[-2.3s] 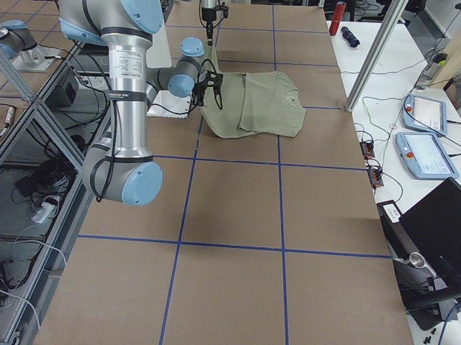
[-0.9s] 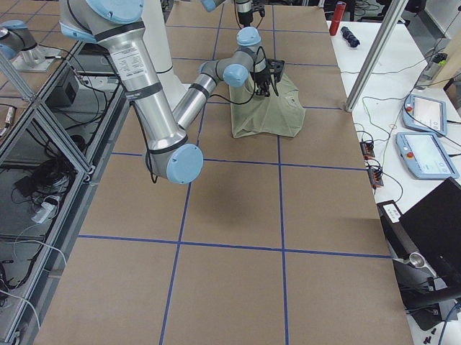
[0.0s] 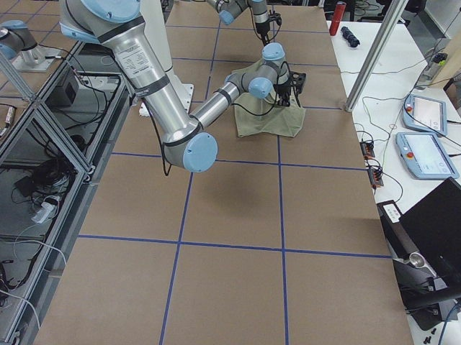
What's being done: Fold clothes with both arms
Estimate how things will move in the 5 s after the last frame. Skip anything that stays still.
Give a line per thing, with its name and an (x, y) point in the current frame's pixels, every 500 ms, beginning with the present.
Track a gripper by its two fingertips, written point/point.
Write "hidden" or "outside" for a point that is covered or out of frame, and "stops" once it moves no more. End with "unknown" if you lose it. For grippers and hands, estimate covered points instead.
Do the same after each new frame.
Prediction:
robot's left gripper: (267, 53)/(267, 53) (274, 57)/(274, 58) (276, 61)/(276, 61) (278, 62)/(278, 62) (278, 62)/(278, 63) (279, 63)/(279, 63) (278, 58)/(281, 64) (279, 53)/(283, 60) (278, 48)/(282, 55) stops
robot's right gripper: (288, 106)/(288, 106) (296, 115)/(296, 115) (300, 117)/(300, 117) (304, 117)/(304, 117) (306, 120)/(306, 120) (306, 119)/(306, 119) (306, 111)/(303, 122) (290, 111)/(286, 126) (263, 121)/(259, 136) (256, 125)/(252, 139) (255, 128)/(252, 139)

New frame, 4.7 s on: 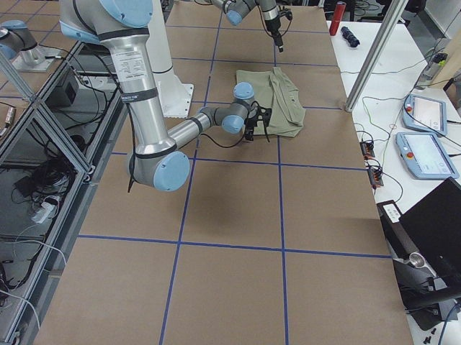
olive green shirt: (269, 103) (269, 103) (269, 103) (269, 103) (269, 103) (263, 110) (255, 117) (240, 126) (234, 129) stops
robot's left gripper: (277, 46)/(281, 52) (277, 46)/(281, 52) (277, 46)/(281, 52) (277, 46)/(281, 52) (277, 45)/(281, 51) (277, 44)/(281, 50) (277, 43)/(280, 49) (276, 42)/(280, 48) (276, 42)/(279, 48) (261, 55)/(265, 61) (231, 76)/(236, 82)
robot's right gripper: (255, 127)/(252, 140) (254, 127)/(251, 138) (253, 126)/(250, 136) (251, 129)/(251, 130) (250, 131)/(250, 131) (241, 136)/(241, 136) (217, 143)/(217, 144) (191, 142)/(191, 142) (189, 132)/(187, 139) (217, 113)/(212, 130) (235, 101)/(230, 120)

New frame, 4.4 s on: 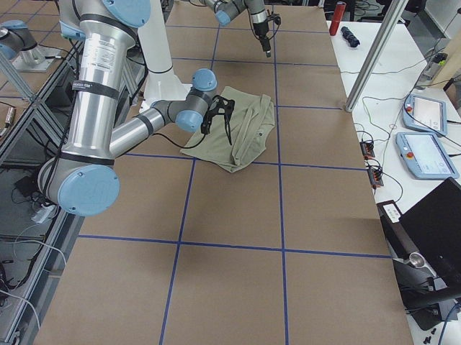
olive green shirt: (233, 129) (233, 129) (233, 129) (233, 129) (233, 129) (233, 129) (234, 129) (234, 128) (238, 125) (249, 117) (259, 109)
robot's left gripper: (265, 52)/(269, 57) (234, 74)/(239, 80) (226, 84)/(232, 90) (227, 86)/(232, 93) (226, 87)/(231, 94) (225, 88)/(229, 94) (226, 91)/(227, 93) (228, 90)/(228, 91) (241, 84)/(241, 85) (261, 76)/(261, 76) (285, 79)/(285, 79)
robot's right gripper: (213, 115)/(207, 132) (234, 102)/(229, 121) (237, 100)/(232, 119) stops

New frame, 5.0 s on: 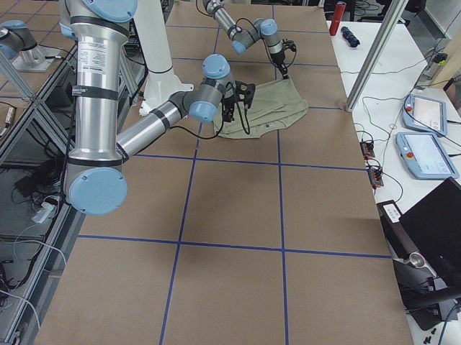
olive green shirt: (259, 109) (266, 108) (273, 107) stops
robot's left gripper: (285, 79)/(285, 79) (304, 81)/(305, 81) (313, 83)/(313, 83) (313, 78)/(316, 83) (305, 69)/(307, 76) (291, 57)/(293, 63) (282, 47)/(283, 53) (279, 45)/(280, 51) stops
robot's right gripper: (238, 100)/(233, 119) (239, 101)/(233, 120) (239, 101)/(233, 120) (240, 101)/(235, 120) (241, 104)/(237, 123) (244, 99)/(243, 115) (243, 97)/(245, 110) (236, 103)/(240, 114) (238, 106)/(242, 115) (239, 111)/(242, 115) (239, 112)/(241, 116)

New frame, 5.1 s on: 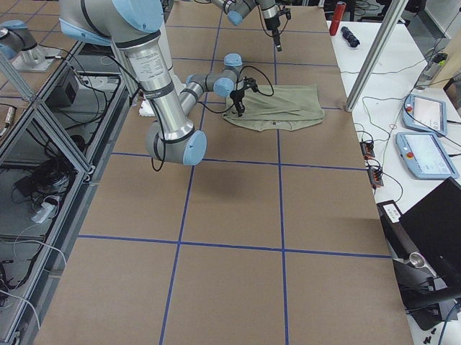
robot's left gripper: (279, 46)/(279, 52) (278, 46)/(279, 52) (279, 46)/(280, 52) (279, 47)/(280, 53) (279, 46)/(280, 52) (279, 42)/(279, 47) (279, 40)/(279, 44) (279, 39)/(279, 43) stops
robot's right gripper: (239, 113)/(240, 116) (239, 116)/(239, 116) (235, 118)/(235, 118) (230, 122)/(231, 126) (239, 110)/(242, 121) (265, 102)/(269, 113) (290, 107)/(294, 118) (301, 108)/(305, 117) (305, 112)/(306, 115) (307, 114)/(307, 115) (307, 109)/(309, 113)

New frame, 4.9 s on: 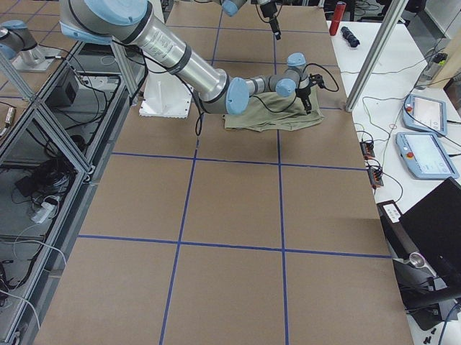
robot's right gripper: (307, 110)/(308, 113) (306, 107)/(309, 113) (306, 109)/(309, 115) (306, 111)/(308, 117) (306, 109)/(308, 114) (305, 110)/(308, 116) (306, 113)/(307, 114) (312, 113)/(312, 113) (319, 125)/(319, 125) (319, 120)/(322, 124) (314, 103)/(321, 114)

